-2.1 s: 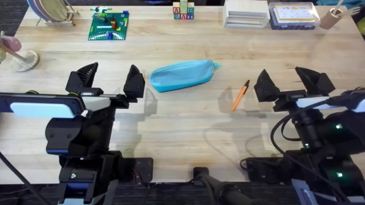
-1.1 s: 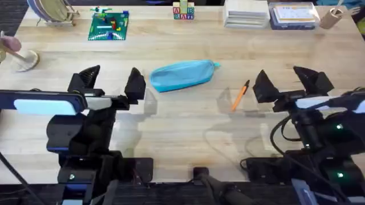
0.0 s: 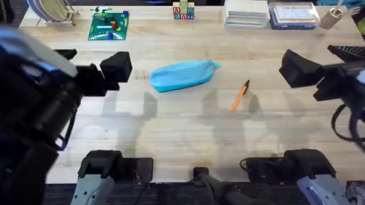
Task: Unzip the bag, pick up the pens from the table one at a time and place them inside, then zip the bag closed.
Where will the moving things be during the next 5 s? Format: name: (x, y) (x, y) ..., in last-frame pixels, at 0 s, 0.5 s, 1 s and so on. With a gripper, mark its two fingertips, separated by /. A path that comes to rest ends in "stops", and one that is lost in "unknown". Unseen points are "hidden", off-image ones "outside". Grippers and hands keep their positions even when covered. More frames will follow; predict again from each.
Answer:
robot's left gripper: (76, 51)/(117, 51) (78, 50)/(118, 50) (88, 51)/(124, 50) (95, 55)/(129, 57) (124, 44)/(147, 63) (125, 42)/(145, 64) (141, 50)/(151, 77) (148, 53)/(153, 78) (152, 59)/(155, 80) (153, 60)/(156, 81) (158, 62)/(160, 83)
robot's right gripper: (291, 48)/(331, 45) (284, 45)/(322, 43) (278, 51)/(314, 49) stops

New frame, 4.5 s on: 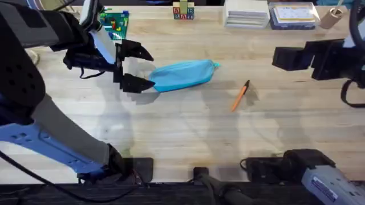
robot's left gripper: (153, 59)/(155, 80) (158, 62)/(160, 83) (159, 72)/(159, 72) stops
robot's right gripper: (278, 52)/(314, 50) (278, 52)/(314, 50) (278, 52)/(314, 50) (278, 52)/(314, 50) (278, 55)/(315, 47) (271, 63)/(305, 45) (267, 66)/(298, 49) (261, 69)/(290, 53) (255, 69)/(281, 52) (249, 69)/(269, 49) (247, 57)/(267, 36)

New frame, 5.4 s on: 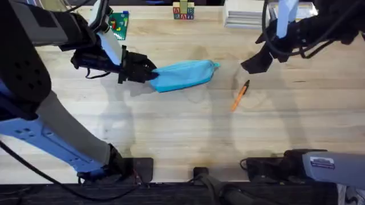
robot's right gripper: (241, 62)/(255, 42) (231, 65)/(240, 44) (222, 70)/(226, 51) (218, 76)/(220, 56) (216, 73)/(216, 53) (214, 73)/(215, 55) (214, 75)/(214, 58) (214, 74)/(214, 58) (213, 72)/(213, 57) (213, 69)/(213, 60) (213, 64)/(213, 64)

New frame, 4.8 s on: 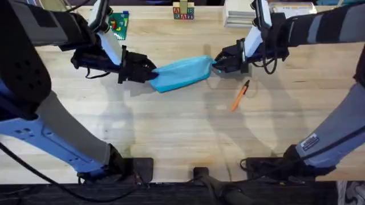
light blue zippered pencil bag: (181, 74) (181, 74) (182, 74) (182, 74) (181, 73) (182, 75) (183, 77) (183, 81) stops
robot's right gripper: (213, 64)/(213, 64) (214, 63)/(214, 63) (216, 53)/(216, 53) (214, 53)/(214, 53) (207, 50)/(207, 50) (194, 56)/(194, 56) (183, 63)/(183, 63) (168, 65)/(168, 65) (159, 65)/(159, 65) (156, 64)/(156, 64) (156, 78)/(153, 52)

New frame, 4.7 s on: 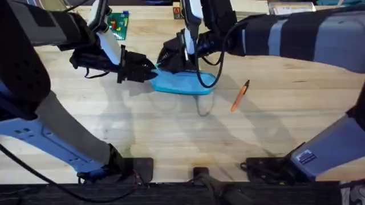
robot's left gripper: (158, 71)/(158, 71) (158, 71)/(158, 71) (158, 62)/(159, 82) (151, 53)/(152, 73) (138, 31)/(139, 55) (122, 21)/(129, 53) (109, 30)/(130, 46) (101, 33)/(126, 42) (109, 53)/(134, 58) (115, 67)/(140, 70) (117, 67)/(141, 70)
robot's right gripper: (156, 65)/(156, 63) (158, 74)/(158, 50) (178, 54)/(188, 28) (192, 61)/(204, 33) (212, 53)/(214, 48) (213, 51)/(213, 51) (214, 54)/(214, 54) (214, 57)/(214, 57) (212, 64)/(212, 64) (211, 70)/(211, 69) (209, 74)/(209, 74)

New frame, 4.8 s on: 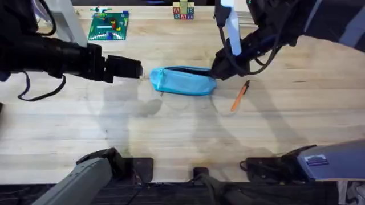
robot's right gripper: (209, 74)/(209, 74) (207, 77)/(207, 77) (201, 77)/(201, 77) (201, 89)/(201, 66) (202, 78)/(207, 53) (228, 58)/(256, 44) (247, 70)/(279, 81) (243, 79)/(269, 93) (238, 88)/(260, 103) (242, 94)/(255, 102) (247, 96)/(247, 96)

